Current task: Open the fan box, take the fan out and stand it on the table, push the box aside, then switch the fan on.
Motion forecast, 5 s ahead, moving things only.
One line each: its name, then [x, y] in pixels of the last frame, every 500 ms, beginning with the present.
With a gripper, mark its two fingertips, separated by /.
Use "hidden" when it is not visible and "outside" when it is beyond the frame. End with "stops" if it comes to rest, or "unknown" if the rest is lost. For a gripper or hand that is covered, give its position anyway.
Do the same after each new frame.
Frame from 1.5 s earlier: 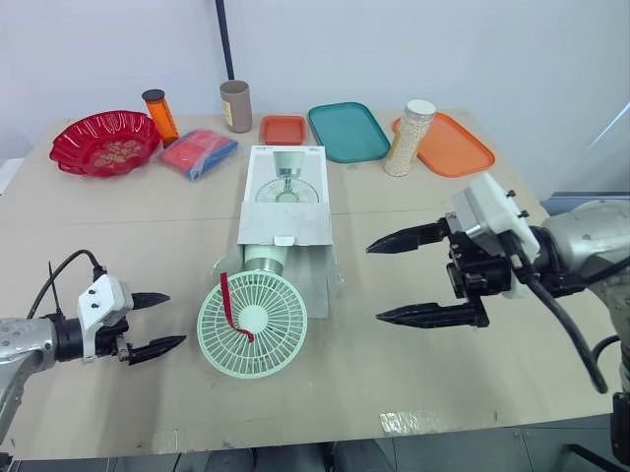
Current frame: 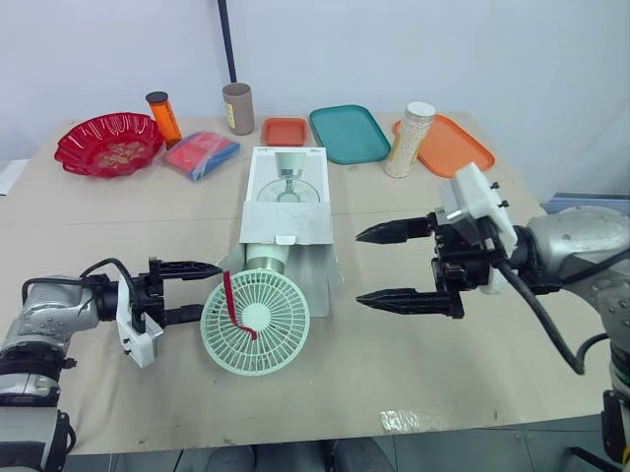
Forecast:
mint green desk fan: [257, 309] [260, 307] [262, 306] [265, 304] [271, 300] [253, 287] [229, 272] [205, 258] [116, 260] [83, 218] [108, 196]
left gripper: [222, 270]/[226, 311] [231, 277]/[233, 310] [240, 284]/[240, 309] [248, 290]/[246, 308] [250, 279]/[246, 305] [221, 267]/[231, 296] [185, 255]/[212, 286] [150, 242]/[193, 276] [55, 260]/[109, 280] [24, 222]/[71, 233] [65, 203]/[105, 207]
right gripper: [355, 238]/[355, 299] [354, 238]/[354, 299] [353, 237]/[353, 298] [352, 237]/[351, 298] [355, 239]/[354, 299] [353, 225]/[351, 282] [350, 207]/[347, 261] [348, 189]/[343, 240] [332, 196]/[333, 251] [331, 196]/[329, 250] [329, 193]/[323, 250]

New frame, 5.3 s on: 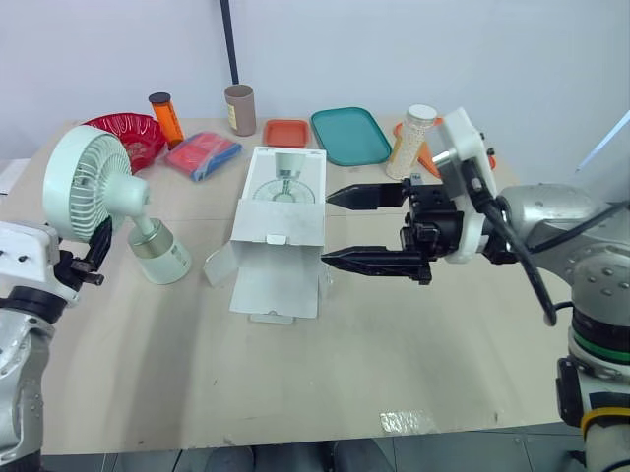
mint green desk fan: [112, 202] [120, 204] [125, 206] [124, 206] [124, 206] [119, 206] stops
left gripper: [71, 214]/[111, 216] [81, 218]/[123, 219] [91, 220]/[134, 221] [90, 220]/[134, 220] [85, 223]/[142, 225] [100, 237]/[155, 240] [92, 277]/[138, 285] [133, 269]/[173, 288] [174, 261]/[209, 291] [202, 252]/[233, 289] [209, 246]/[240, 283]
right gripper: [326, 200]/[321, 258] [325, 203]/[321, 263] [325, 203]/[321, 263] [322, 201]/[315, 259] [319, 200]/[311, 258] [321, 205]/[313, 261] [321, 209]/[308, 260] [322, 219]/[310, 256] [322, 229]/[311, 252] [321, 236]/[314, 245] [318, 234]/[314, 239]

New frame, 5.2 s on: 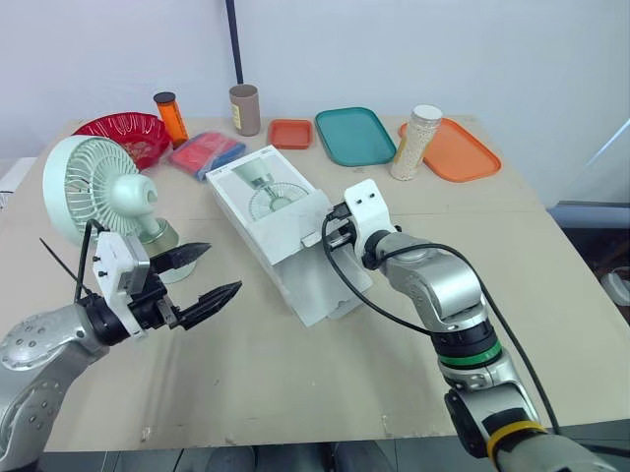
white cardboard fan box: [285, 230] [318, 229] [386, 247] [450, 281] [512, 292] [534, 291] stops
left gripper: [212, 245]/[242, 282] [235, 252]/[262, 290] [251, 253]/[273, 297] [274, 256]/[292, 304] [283, 260]/[299, 312] [287, 261]/[302, 314] [294, 258]/[308, 312] [303, 256]/[316, 310] [258, 273]/[281, 320] [214, 291]/[246, 331] [128, 287]/[178, 311]
right gripper: [317, 232]/[314, 237] [355, 236]/[353, 241] [443, 255]/[441, 262] [517, 293]/[517, 299] [582, 315]/[581, 320] [599, 318]/[598, 323] [608, 302]/[597, 323] [618, 283]/[595, 324] [510, 255]/[491, 306] [402, 227]/[387, 288] [344, 219]/[333, 279]

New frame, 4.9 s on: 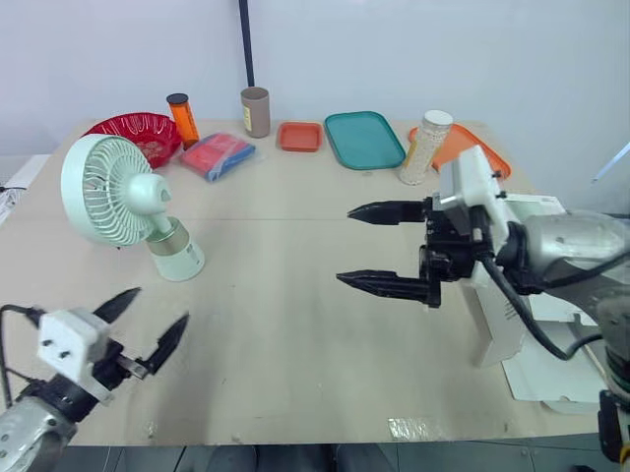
mint green desk fan: [127, 206] [127, 206] [122, 206] [122, 206] [122, 206] [124, 205] [137, 196] [184, 179] [202, 181] [220, 182] [224, 177]
left gripper: [141, 287]/[189, 314] [78, 285]/[135, 302] [53, 239]/[113, 254] [76, 222]/[136, 231] [76, 215]/[133, 219] [82, 214]/[126, 215] [96, 204]/[139, 205] [144, 185]/[187, 188] [163, 183]/[205, 188] [181, 181]/[222, 188] [185, 176]/[226, 183]
right gripper: [346, 214]/[336, 276] [334, 239]/[321, 292] [334, 217]/[317, 265] [329, 213]/[310, 260] [330, 215]/[309, 261] [331, 215]/[310, 261] [333, 215]/[310, 260] [331, 212]/[306, 254] [306, 204]/[282, 239] [281, 197]/[258, 224] [273, 194]/[250, 217]

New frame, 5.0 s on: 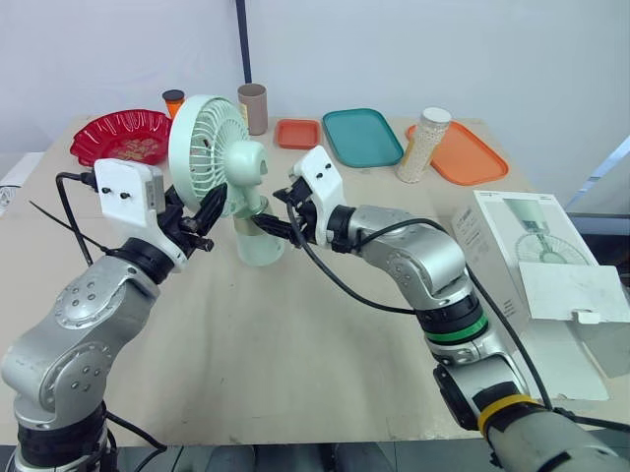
mint green desk fan: [224, 177] [229, 181] [230, 182] [229, 184] [230, 185] [216, 181] [218, 183] [219, 187] stops
right gripper: [273, 194]/[250, 217] [260, 188]/[237, 211] [260, 189]/[237, 211] [258, 193]/[238, 210] [258, 195]/[238, 211] [254, 192]/[238, 206] [253, 192]/[237, 206] [250, 197]/[233, 211] [250, 198]/[233, 212] [249, 200]/[240, 208] [249, 200]/[241, 208]

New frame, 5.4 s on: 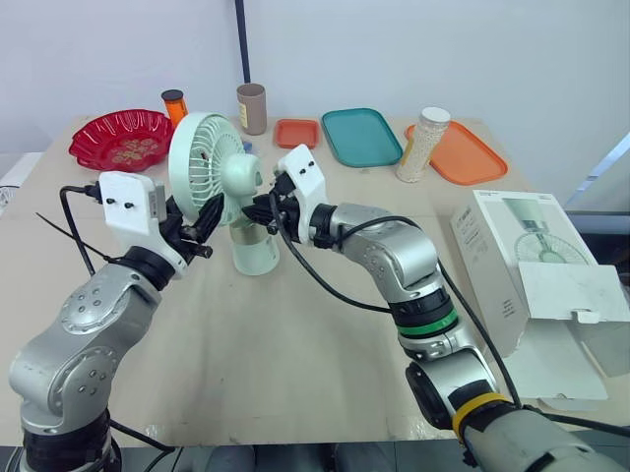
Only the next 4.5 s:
mint green desk fan: [222, 191] [222, 198] [225, 202] [228, 205] [231, 208] [252, 228] [273, 241] [290, 244] [288, 243] [293, 246]
left gripper: [182, 187]/[224, 193] [162, 170]/[215, 182] [146, 175]/[202, 191] [132, 193]/[186, 213] [118, 212]/[169, 235] [137, 203]/[185, 228] [150, 199]/[197, 225] [154, 201]/[200, 226] [160, 206]/[205, 230] [176, 213]/[218, 243]
right gripper: [249, 201]/[241, 208] [248, 208]/[240, 216] [251, 210]/[242, 219] [255, 209]/[246, 219] [259, 208]/[250, 219] [279, 232]/[269, 244] [298, 249]/[287, 261] [309, 252]/[300, 265] stops

